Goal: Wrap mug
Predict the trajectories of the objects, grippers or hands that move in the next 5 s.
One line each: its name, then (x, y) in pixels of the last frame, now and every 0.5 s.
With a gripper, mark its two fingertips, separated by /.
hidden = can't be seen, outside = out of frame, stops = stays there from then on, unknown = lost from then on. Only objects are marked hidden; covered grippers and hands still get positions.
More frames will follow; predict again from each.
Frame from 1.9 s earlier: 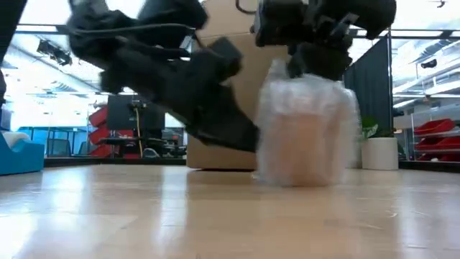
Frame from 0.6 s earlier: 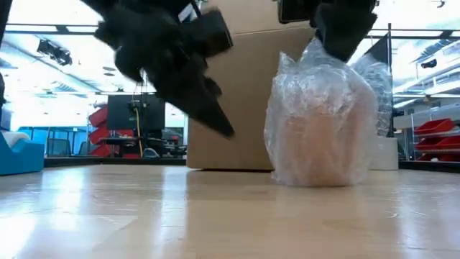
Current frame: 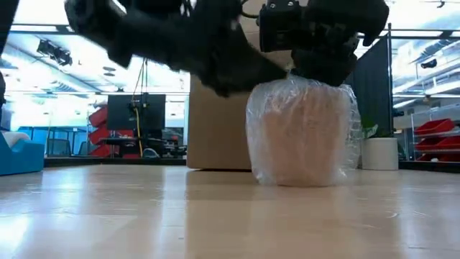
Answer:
pink mug: (303, 137) (308, 135) (313, 134) (307, 132) (284, 131) (261, 129) (254, 128) (252, 130) (247, 132) (238, 133) (229, 132)
bubble wrap: (303, 130) (307, 122) (310, 114) (304, 111) (284, 114) (264, 117) (258, 119) (255, 121) (251, 122) (241, 122) (232, 120)
left gripper: (289, 78)/(287, 74) (286, 88)/(286, 84) (282, 99)/(284, 93) (274, 96)/(276, 90) (257, 73)/(258, 68) (240, 50)/(241, 45) (248, 57)/(250, 52) (245, 74)/(249, 68) (234, 76)/(239, 71) (217, 78)/(228, 68) (210, 55)/(217, 47)
right gripper: (316, 115)/(324, 115) (312, 90)/(319, 90) (307, 65)/(313, 64) (301, 57)/(307, 57) (293, 76)/(300, 77) (285, 95)/(293, 97) (283, 100)/(291, 102) (272, 86)/(280, 88) (265, 68)/(272, 69) (258, 75)/(257, 68) (253, 84)/(243, 72)

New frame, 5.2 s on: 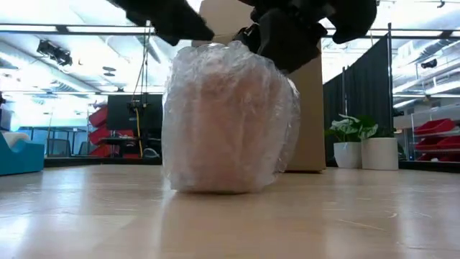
pink mug: (226, 130) (230, 129) (232, 133) (230, 134) (248, 129) (295, 131) (324, 136) (323, 135) (328, 134) (339, 134) (349, 133)
bubble wrap: (229, 118) (234, 115) (236, 116) (232, 115) (251, 114) (298, 120) (325, 125) (323, 125) (326, 126) (336, 127) (346, 127)
left gripper: (211, 38)/(213, 34) (197, 67)/(206, 55) (192, 67)/(205, 52) (188, 67)/(202, 49) (198, 114)/(203, 104) (229, 158)/(233, 152) (247, 174)/(252, 169) (244, 177)/(249, 171) stops
right gripper: (253, 83)/(240, 71) (267, 77)/(247, 62) (267, 68)/(251, 55) (254, 73)/(241, 63) (272, 83)/(275, 82) (303, 95)/(312, 97) (313, 83)/(320, 83) (315, 102)/(323, 99) (325, 122)/(334, 119) (336, 121)/(345, 119) (346, 121)/(355, 119)

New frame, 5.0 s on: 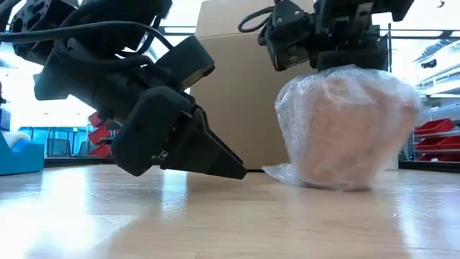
pink mug: (349, 133) (342, 134) (337, 133) (351, 133) (350, 134) (354, 128) (359, 122) hidden hidden hidden hidden
bubble wrap: (346, 127) (338, 127) (333, 127) (350, 126) (347, 127) (350, 123) (354, 119) hidden hidden hidden hidden
cardboard box: (257, 88) (257, 88) (257, 88) (257, 88) (257, 88) (257, 88) (257, 88) (257, 88) (257, 88) (258, 87) (267, 88)
left gripper: (242, 178)/(247, 171) (242, 179)/(246, 172) (241, 179)/(246, 172) (240, 181)/(244, 174) (239, 181)/(244, 174) (239, 160)/(243, 154) (238, 140)/(241, 134) outside outside outside outside
right gripper: (346, 121)/(355, 119) (327, 78)/(333, 77) (335, 111)/(342, 109) (350, 100)/(358, 99) (352, 85)/(360, 84) (350, 97)/(358, 95) (348, 113)/(356, 109) outside outside outside outside

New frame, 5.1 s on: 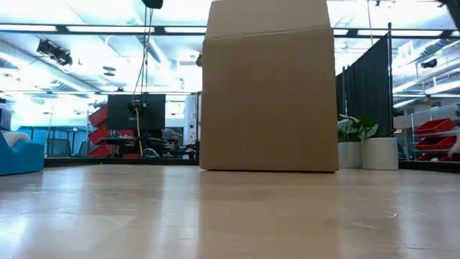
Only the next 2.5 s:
left gripper: outside outside (163, 13)/(163, 6) (129, 36)/(128, 26) (120, 48)/(113, 37) (120, 59)/(115, 52)
right gripper: outside outside outside outside (381, 53)/(387, 50) (381, 63)/(385, 60)

